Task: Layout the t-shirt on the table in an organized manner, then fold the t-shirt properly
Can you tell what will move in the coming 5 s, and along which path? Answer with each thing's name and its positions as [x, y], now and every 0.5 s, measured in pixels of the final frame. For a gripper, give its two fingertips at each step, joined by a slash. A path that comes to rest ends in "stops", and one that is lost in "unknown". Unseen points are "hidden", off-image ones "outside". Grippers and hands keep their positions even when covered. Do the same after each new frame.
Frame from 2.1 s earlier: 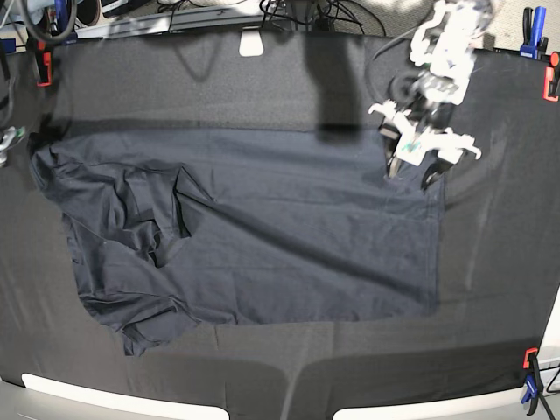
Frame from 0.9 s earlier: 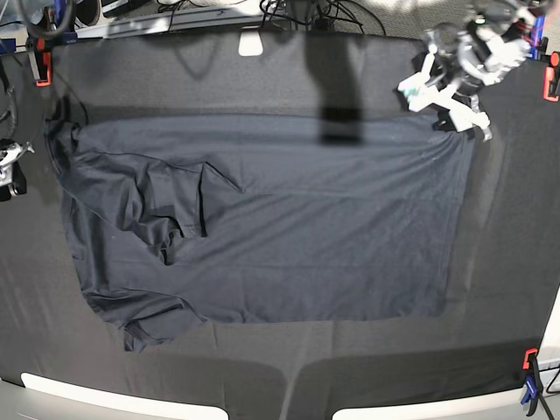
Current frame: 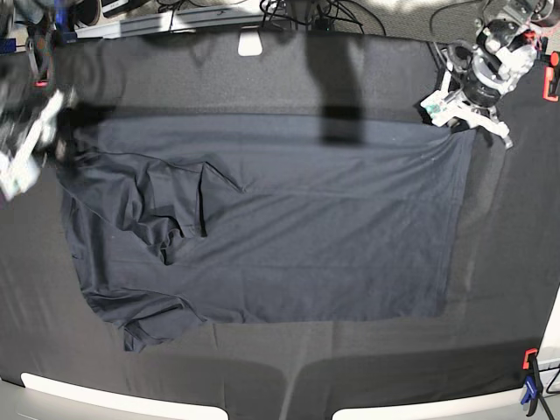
dark navy t-shirt: [255, 220] [255, 220] [255, 220] [255, 220] [257, 216] [267, 192] [270, 169] stops
robot's left gripper: [458, 120]/[457, 119] [456, 119]/[456, 118] [456, 119]/[456, 118] [456, 119]/[456, 118] [464, 122]/[463, 121] [483, 83]/[483, 82] [479, 58]/[479, 57] [506, 58]/[493, 39] [555, 103]/[539, 89] [493, 285]/[469, 272] [495, 300]/[477, 299]
robot's right gripper: [73, 146]/[61, 154] [101, 110]/[97, 125] [91, 113]/[83, 139] [87, 120]/[77, 145] [80, 122]/[80, 122] [76, 91]/[76, 92] [72, 72]/[72, 73] [58, 59]/[51, 81] [89, 104]/[74, 125] [118, 189]/[93, 199] [130, 194]/[103, 198]

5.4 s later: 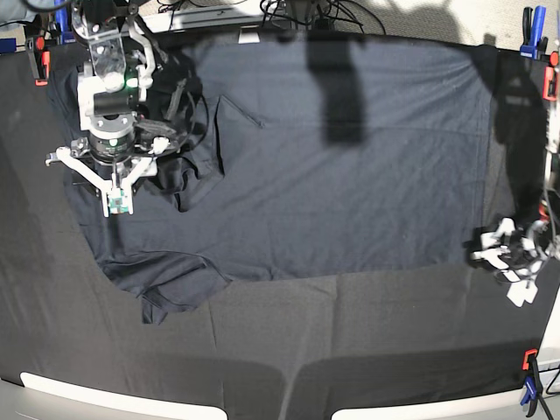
robot's left gripper: [480, 258]/[465, 261] [453, 250]/[442, 251] [451, 252]/[439, 251] [443, 254]/[443, 254] [440, 255]/[440, 255] [440, 254]/[440, 254] [438, 261]/[438, 261] [438, 258]/[438, 258] [438, 258]/[438, 258] [439, 265]/[438, 265] [437, 275]/[437, 275]
robot's right gripper: [130, 193]/[104, 197] [129, 188]/[104, 192] [129, 188]/[103, 192] [131, 241]/[106, 244] [133, 290]/[112, 291] [138, 282]/[138, 282] [126, 306]/[119, 306] [128, 285]/[107, 287] [132, 269]/[132, 269] [111, 295]/[111, 295] [131, 299]/[111, 300]

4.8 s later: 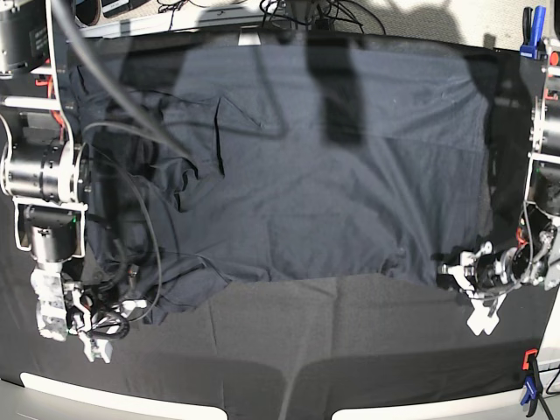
dark navy t-shirt: [270, 170] [269, 169] [269, 169] [269, 169] [269, 169] [268, 148] [267, 134] stops
robot's left gripper: [440, 277]/[439, 277] [432, 275]/[432, 275] [430, 276]/[430, 276] [431, 264]/[430, 264] [440, 260]/[440, 260] [464, 222]/[464, 222] [457, 175]/[457, 175] [457, 178]/[457, 177] [457, 181]/[456, 181] stops
robot's right gripper: [117, 294]/[117, 294] [136, 267]/[113, 270] [134, 264]/[133, 264] [150, 275]/[150, 275] [135, 250]/[135, 250] [102, 218]/[102, 218] [107, 167]/[106, 168] [123, 205]/[105, 215] [118, 224]/[100, 238] [128, 216]/[115, 233] [133, 200]/[122, 216]

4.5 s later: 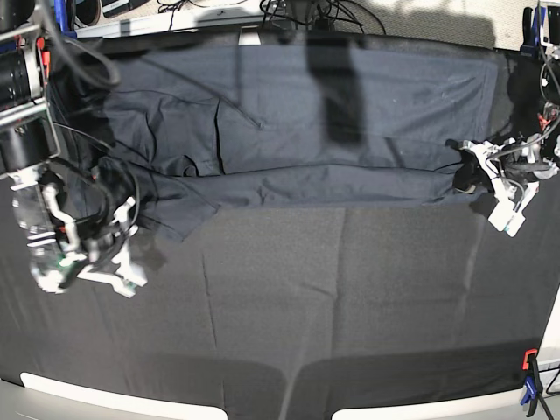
dark navy t-shirt: [267, 132] [267, 132] [267, 132] [267, 133] [268, 132] [271, 129] [271, 125] [270, 122] stops
robot's left gripper: [457, 184]/[456, 184] [457, 184]/[456, 184] [456, 184]/[456, 184] [457, 184]/[456, 184] [458, 183]/[457, 182] [458, 182]/[458, 182] [458, 183]/[458, 182] [450, 179]/[450, 178] [469, 176]/[468, 175] [458, 156]/[458, 156] [468, 118]/[457, 106]
robot's right gripper: [128, 216]/[115, 233] [133, 200]/[122, 216] [134, 217]/[133, 217] [133, 243]/[132, 243] [121, 222]/[121, 223] [118, 140]/[118, 140] [103, 66]/[102, 66] [104, 70]/[103, 71] [86, 66]/[85, 66] stops

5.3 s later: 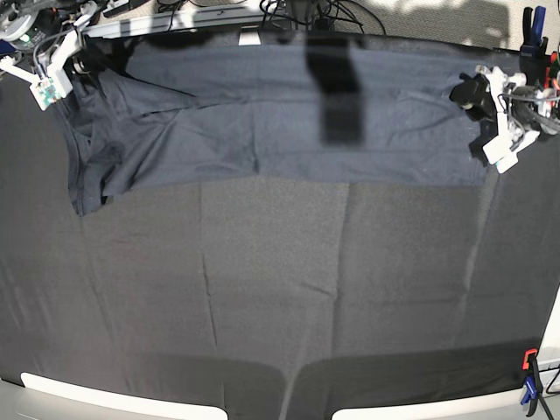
dark navy t-shirt: [269, 118] [269, 118] [273, 124] [274, 126] [274, 126] [274, 126] [281, 125] [294, 123] stops
robot's left gripper: [467, 103]/[457, 91] [473, 85]/[462, 75] [514, 117]/[499, 110] [513, 117]/[498, 110] [513, 117]/[498, 110] [513, 117]/[498, 110] [547, 133]/[527, 126] [532, 168]/[511, 158] [548, 195]/[514, 179] [517, 207]/[489, 199] [507, 183]/[485, 177]
robot's right gripper: [86, 66]/[85, 66] [84, 66]/[83, 66] [86, 98]/[85, 98] [113, 128]/[112, 129] [108, 144]/[107, 144] [102, 157]/[102, 157] [109, 133]/[89, 145] [119, 149]/[99, 161] [119, 151]/[99, 163] [114, 186]/[92, 195] [90, 136]/[66, 142]

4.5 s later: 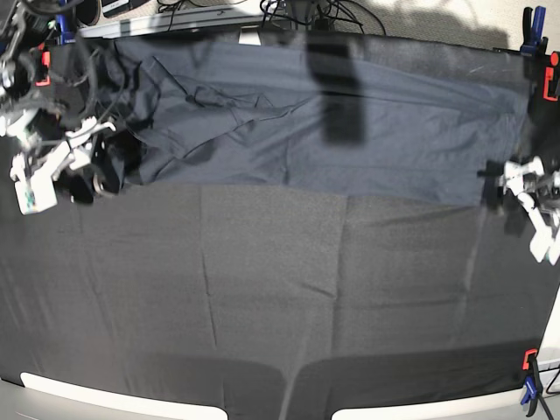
dark navy t-shirt: [294, 123] [294, 123] [294, 123] [294, 123] [294, 123] [294, 123] [292, 123] [295, 126] [343, 151] [341, 149] [339, 147]
robot's left gripper: [517, 207]/[489, 199] [507, 183]/[485, 177] [525, 166]/[502, 163] [501, 147]/[486, 148] [496, 142]/[488, 142] [486, 149]/[483, 149] [481, 147]/[480, 147] [498, 172]/[496, 172] [540, 218]/[539, 218] [537, 217]/[536, 217] [497, 207]/[496, 207]
robot's right gripper: [114, 186]/[92, 195] [90, 136]/[66, 142] [130, 105]/[107, 113] stops

